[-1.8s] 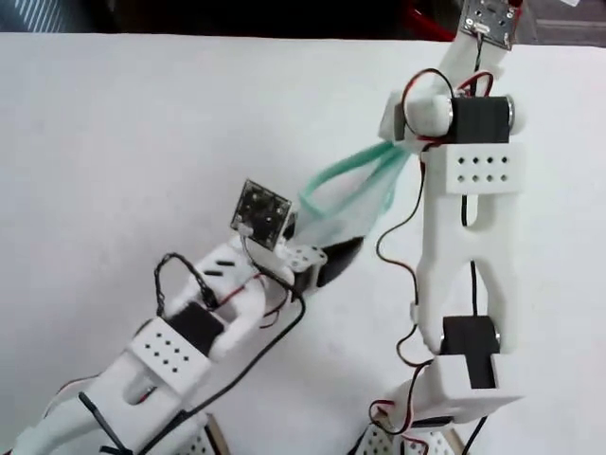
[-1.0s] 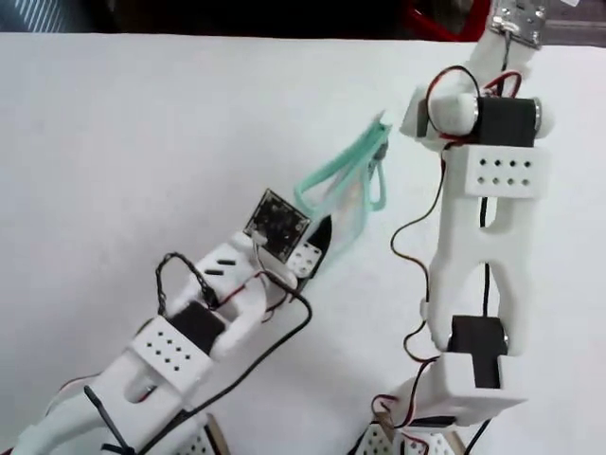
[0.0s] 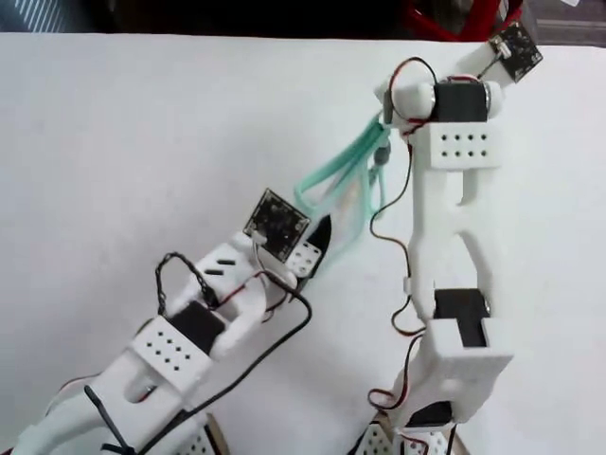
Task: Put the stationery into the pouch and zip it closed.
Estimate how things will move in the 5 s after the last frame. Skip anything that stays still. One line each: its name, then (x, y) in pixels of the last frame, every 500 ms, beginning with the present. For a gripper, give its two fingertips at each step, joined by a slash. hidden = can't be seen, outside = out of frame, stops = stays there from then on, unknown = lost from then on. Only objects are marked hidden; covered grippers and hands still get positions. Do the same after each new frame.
right gripper: (390, 118)/(413, 141) (385, 115)/(407, 140) (382, 114)/(402, 138) (377, 112)/(395, 132) (386, 125)/(398, 137) (418, 132)/(429, 139) (444, 147)/(462, 146) (418, 171)/(444, 159) (402, 166)/(431, 158) (386, 162)/(418, 156) (378, 157)/(405, 155)

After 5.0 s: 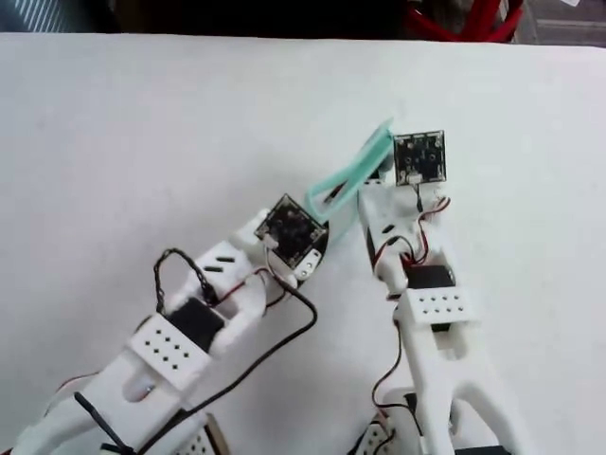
left gripper: (323, 216)/(329, 221) (316, 206)/(342, 224) (308, 196)/(353, 225) (317, 193)/(342, 208) (327, 191)/(335, 195) (326, 192)/(333, 196) (324, 194)/(330, 199) (323, 195)/(329, 200) (326, 199)/(332, 204) (331, 205)/(337, 210) (332, 206)/(338, 211)
right gripper: (378, 157)/(405, 155) (386, 157)/(404, 156) (394, 156)/(403, 157) (398, 153)/(408, 153) (409, 137)/(422, 136) (406, 141)/(418, 140) (407, 152)/(419, 151) (427, 153)/(448, 152) (399, 181)/(443, 175) (375, 178)/(438, 171) (382, 154)/(434, 151)

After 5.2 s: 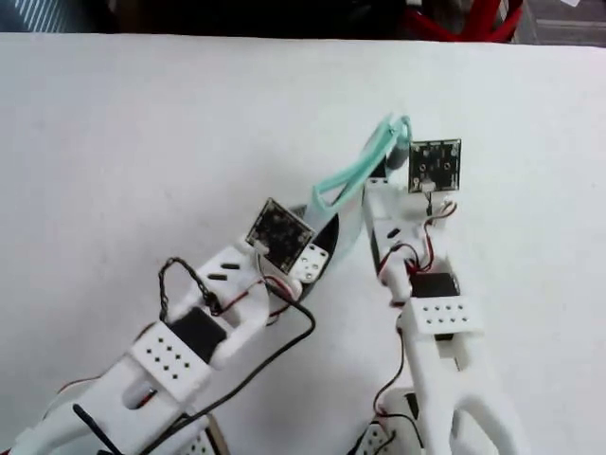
teal-trimmed mesh zipper pouch: (350, 190) (351, 190) (348, 191) (348, 191) (347, 195) (349, 194) (350, 192) (353, 193) (354, 193) (359, 195) (361, 198)
left gripper: (332, 207)/(338, 212) (332, 207)/(338, 212) (332, 207)/(338, 212) (330, 208)/(336, 212) (330, 209)/(336, 215) (331, 210)/(336, 216) (332, 211)/(337, 217) (333, 213)/(339, 219) (333, 214)/(340, 221) (337, 218)/(344, 225) (340, 220)/(346, 227)
right gripper: (383, 152)/(426, 147) (409, 135)/(427, 136) (372, 140)/(387, 139) (330, 211)/(343, 206) (307, 291)/(315, 283) (376, 256)/(388, 249) (428, 174)/(461, 170) (407, 168)/(448, 166) (391, 159)/(441, 156) (391, 153)/(438, 147) (392, 162)/(456, 155)

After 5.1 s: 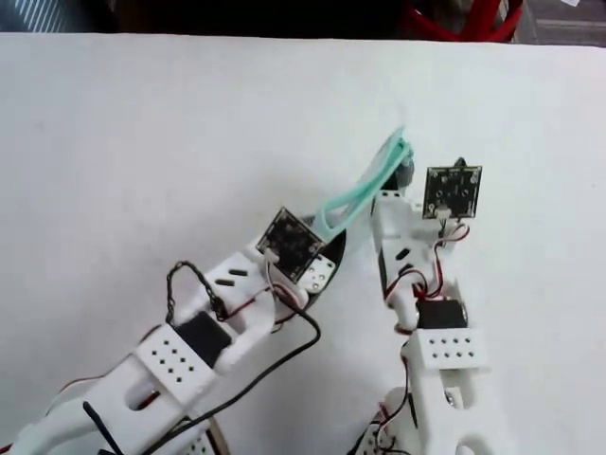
teal-trimmed mesh zipper pouch: (361, 198) (361, 198) (361, 198) (366, 199) (364, 201) (368, 206) (369, 208) (365, 202) (365, 201) (366, 202) (371, 208)
left gripper: (340, 221)/(347, 227) (340, 221)/(347, 227) (340, 221)/(347, 227) (342, 217)/(357, 229) (341, 216)/(361, 229) (353, 222)/(362, 229) (355, 223)/(362, 228) (350, 216)/(357, 221) (349, 213)/(355, 219) (351, 216)/(357, 221) (354, 220)/(361, 226)
right gripper: (392, 164)/(461, 157) (396, 162)/(441, 157) (401, 159)/(420, 156) (413, 157)/(433, 158) (398, 179)/(423, 181) (447, 181)/(464, 180) (420, 202)/(437, 196) (398, 211)/(409, 207) (429, 184)/(456, 180) (419, 191)/(472, 187) (415, 173)/(472, 172)

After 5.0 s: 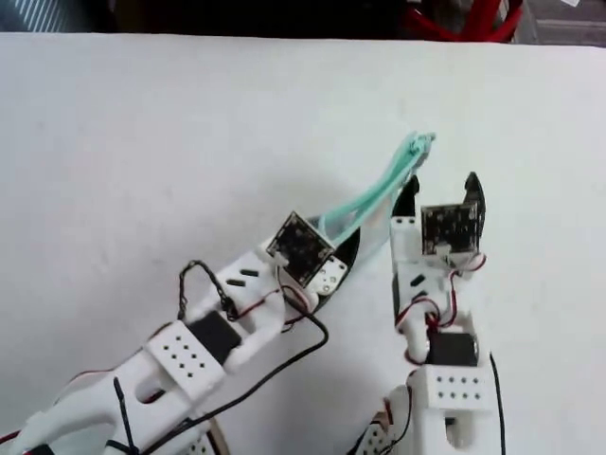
teal-trimmed mesh zipper pouch: (371, 208) (368, 207) (362, 200) (366, 203) (370, 206) (371, 207) (371, 207) (377, 211) (382, 214) stops
left gripper: (354, 220)/(361, 226) (352, 219)/(359, 225) (347, 212)/(353, 218) (351, 220)/(358, 226) (355, 224)/(361, 231) (355, 225)/(362, 232) (356, 225)/(363, 232) (364, 226)/(372, 233) (371, 229)/(378, 236) (367, 230)/(374, 238) (366, 232)/(373, 239)
right gripper: (415, 173)/(472, 172) (396, 169)/(453, 155) (394, 150)/(448, 136) (402, 158)/(435, 149) (401, 173)/(444, 162) (400, 178)/(443, 168) (401, 180)/(429, 169) (422, 174)/(439, 169) (439, 174)/(454, 171) (416, 204)/(432, 202) (362, 257)/(374, 252)

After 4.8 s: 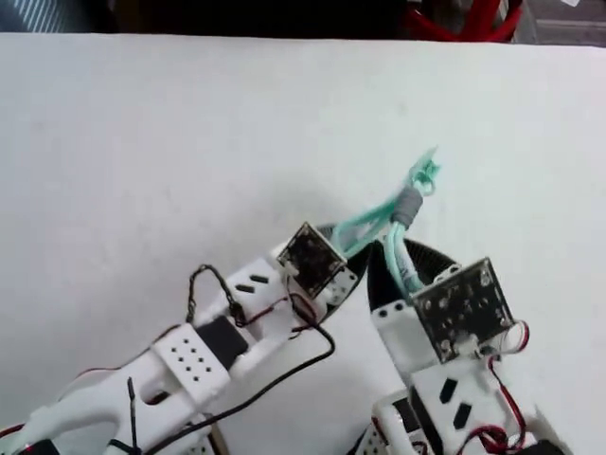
teal-trimmed mesh zipper pouch: (383, 216) (383, 217) (378, 213) (366, 201) (358, 192) (368, 201) (376, 209) stops
left gripper: (366, 232)/(373, 239) (366, 232)/(373, 239) (362, 227)/(369, 233) (351, 214)/(357, 220) (343, 205)/(350, 211) (351, 215)/(358, 222) (358, 224)/(364, 230) stops
right gripper: (377, 240)/(389, 235) (340, 283)/(351, 277) (339, 291)/(350, 285) (395, 247)/(405, 244) (438, 208)/(449, 207) (434, 191)/(451, 191) (429, 178)/(451, 178) (421, 180)/(446, 179) (416, 181)/(441, 179) (420, 178)/(441, 176) (421, 179)/(437, 177)

